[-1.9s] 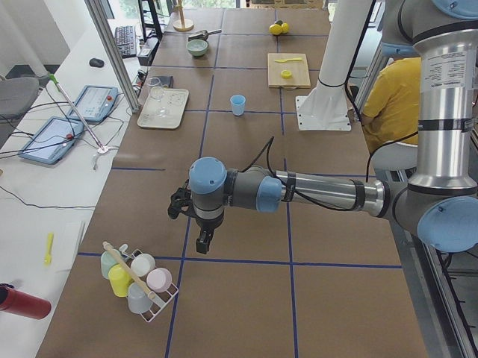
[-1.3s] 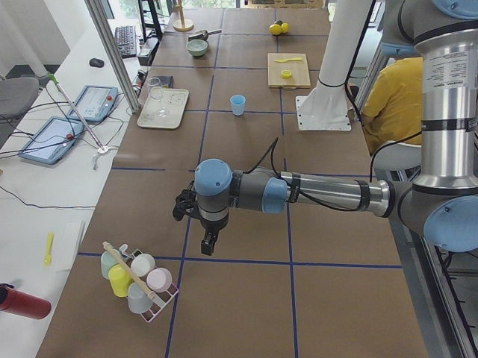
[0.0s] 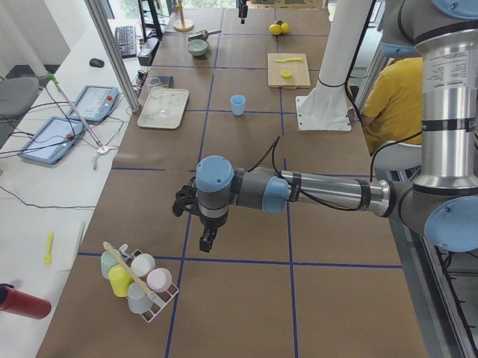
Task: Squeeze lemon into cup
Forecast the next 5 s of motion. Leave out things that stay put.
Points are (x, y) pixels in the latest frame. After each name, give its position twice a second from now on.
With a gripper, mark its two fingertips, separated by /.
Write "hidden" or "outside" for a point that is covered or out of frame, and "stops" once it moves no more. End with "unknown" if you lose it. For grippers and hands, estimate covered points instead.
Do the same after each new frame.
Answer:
robot's right gripper: (243, 26)/(241, 20) (257, 52)/(255, 44) (273, 68)/(272, 60) (281, 75)/(280, 66) (283, 78)/(282, 69) (285, 79)/(283, 70) (286, 80)/(285, 71) (286, 80)/(285, 71) (286, 80)/(285, 73) (286, 78)/(285, 72) (283, 74)/(282, 69)

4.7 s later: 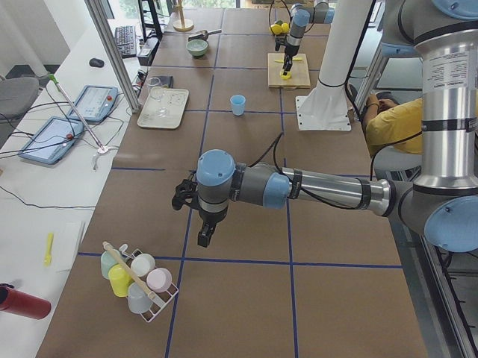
yellow lemon slice: (285, 74) (282, 68) (275, 67) (265, 70) (253, 77) (240, 87) hidden hidden hidden hidden hidden
robot's left gripper: (206, 243)/(217, 218) (206, 243)/(217, 218) (206, 243)/(217, 219) (207, 244)/(217, 220) (207, 244)/(217, 220) (208, 245)/(218, 221) (208, 246)/(218, 221) (208, 246)/(218, 222) (204, 244)/(215, 220) (185, 226)/(202, 205) (169, 204)/(189, 187)
robot's right gripper: (285, 76)/(284, 72) (281, 72)/(280, 69) (277, 73)/(277, 72) (268, 75)/(268, 75) (247, 86)/(247, 86) (237, 96)/(237, 95) (238, 100)/(238, 93) (239, 98)/(239, 87) (233, 77)/(232, 67) (227, 49)/(224, 40) (236, 17)/(234, 9)

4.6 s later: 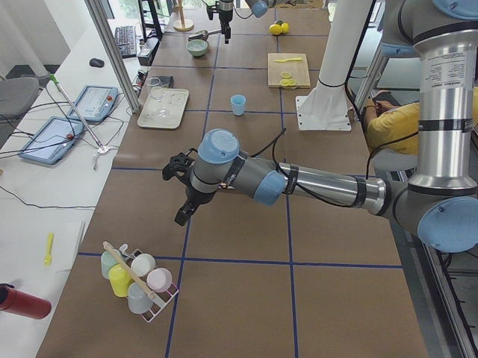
steel muddler with black tip: (228, 186) (228, 186) (228, 186) (228, 186) (228, 186) (228, 186) (228, 186) (228, 186) (228, 186) (227, 185) (223, 166)
robot's left gripper: (180, 220)/(198, 201) (169, 202)/(189, 185) (186, 191)/(200, 172) (196, 185)/(202, 167) (200, 187)/(205, 170) (203, 191)/(207, 177) (206, 192)/(210, 178) (206, 191)/(209, 181) (207, 192)/(209, 182) (208, 190)/(209, 184) (207, 180)/(209, 175)
robot's right gripper: (228, 43)/(225, 35) (239, 13)/(237, 5) (251, 2)/outside stops

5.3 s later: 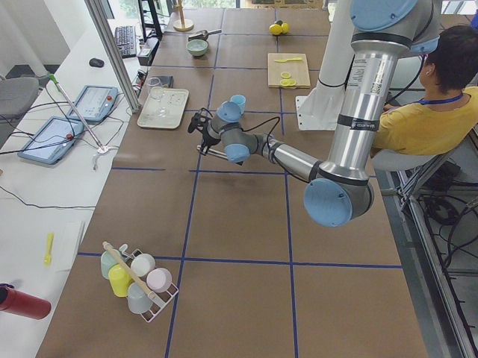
steel muddler with black tip: (220, 154) (208, 102) (220, 83) (226, 80) (231, 80) (234, 84) (237, 88) (236, 86) (231, 81) (227, 97) (224, 113)
robot's left gripper: (200, 153)/(203, 148) (189, 93)/(192, 88) (202, 64)/(206, 61) (211, 57)/(216, 54) (221, 61)/(226, 59) (223, 68)/(227, 65) (227, 77)/(232, 75) (228, 70)/(233, 68) (220, 54)/(225, 52) (213, 59)/(218, 57) (206, 101)/(210, 99)

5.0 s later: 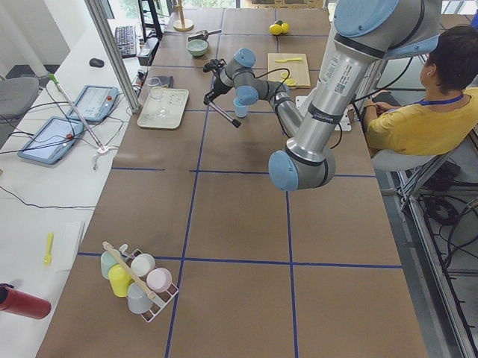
steel muddler with black tip: (223, 113) (226, 143) (229, 168) (232, 177) (235, 187) (236, 190) (236, 190) hidden hidden hidden hidden
robot's left gripper: (206, 103)/(209, 101) (205, 145)/(207, 142) (211, 173)/(212, 169) (215, 188)/(216, 184) (216, 191)/(217, 184) (207, 183)/(212, 169) (185, 196)/(198, 180) (193, 247)/(207, 224) (211, 266)/(221, 240) (212, 261)/(221, 235) (211, 260)/(218, 233)

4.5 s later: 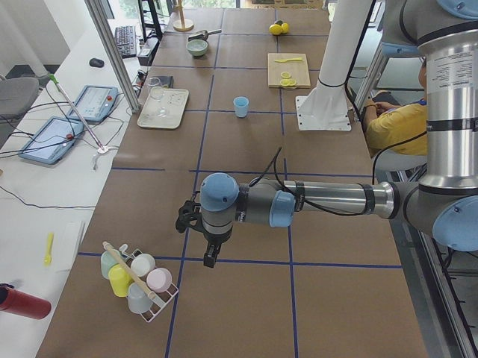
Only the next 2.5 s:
robot's left gripper: (212, 262)/(221, 235) (212, 260)/(218, 233) (207, 254)/(215, 227) (212, 250)/(221, 224) stops

